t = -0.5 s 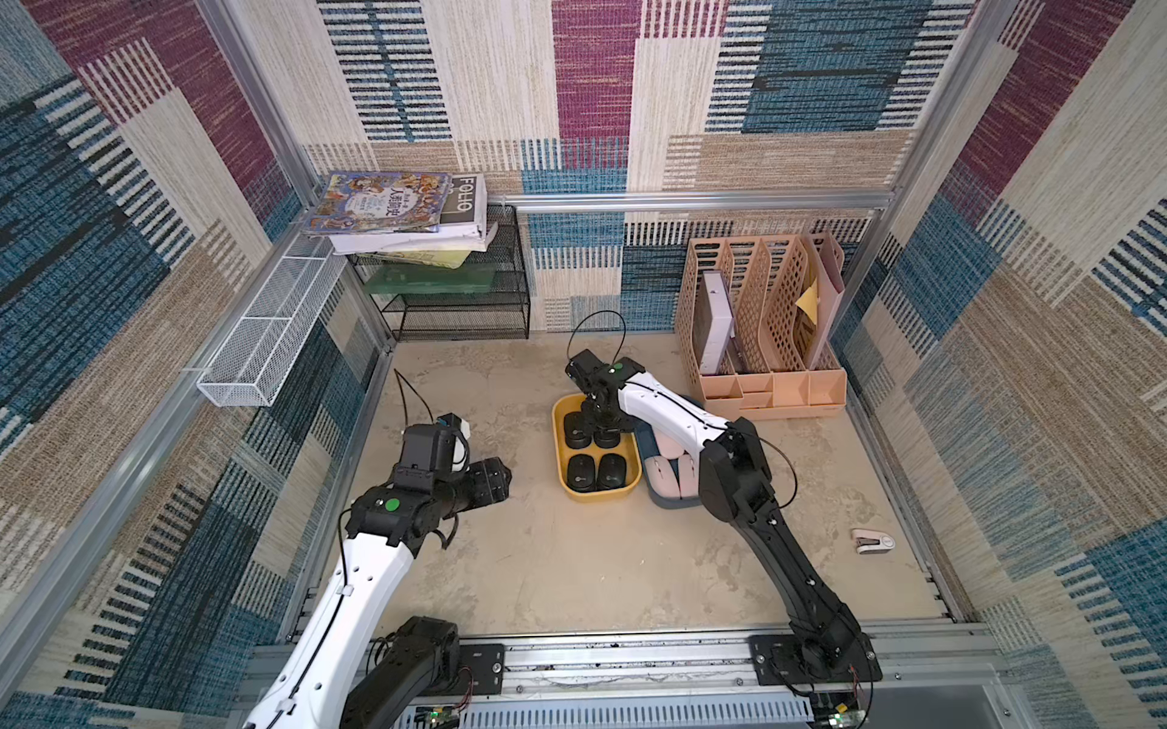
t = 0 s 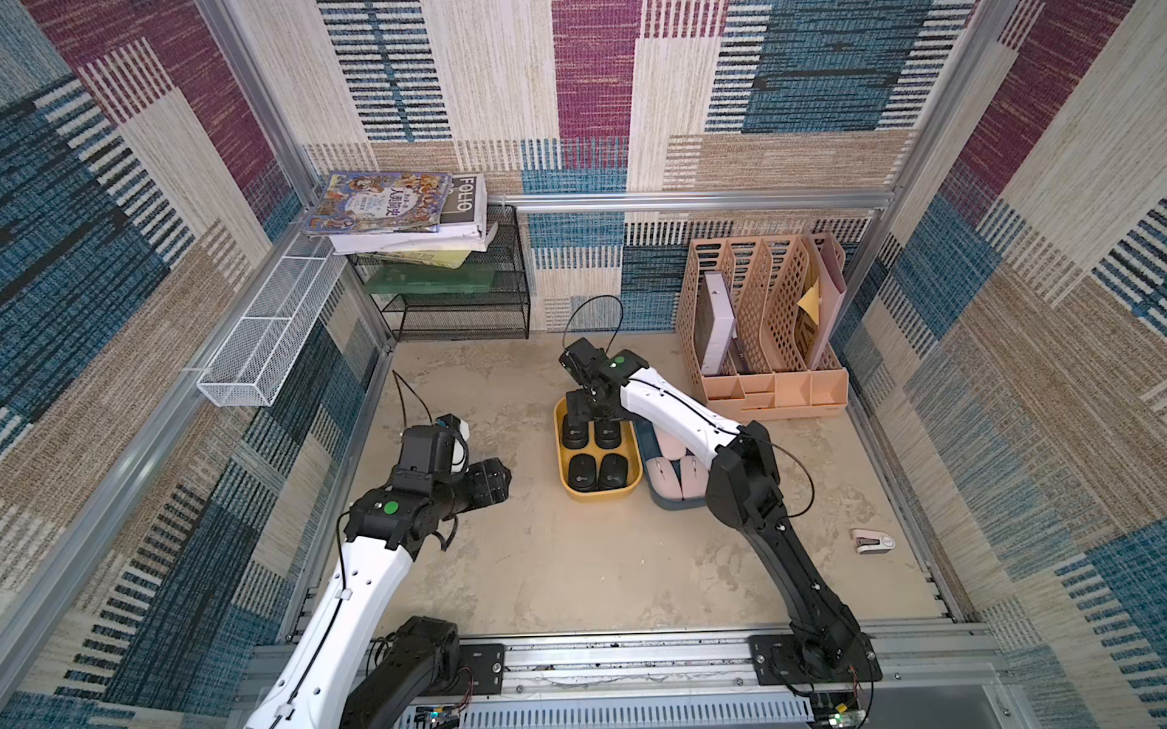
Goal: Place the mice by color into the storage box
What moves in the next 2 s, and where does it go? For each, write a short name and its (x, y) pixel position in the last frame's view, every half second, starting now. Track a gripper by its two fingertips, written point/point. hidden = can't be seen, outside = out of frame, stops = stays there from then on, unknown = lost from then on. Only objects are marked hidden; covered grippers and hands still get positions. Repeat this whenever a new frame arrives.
robot's left gripper: (472, 485)/(510, 475) (471, 480)/(515, 468) (436, 482)/(487, 473) (449, 468)/(496, 470) (462, 442)/(504, 450)
robot's right gripper: (579, 415)/(621, 411) (605, 387)/(651, 378) (749, 434)/(798, 434) (760, 440)/(808, 437) (752, 439)/(799, 434)

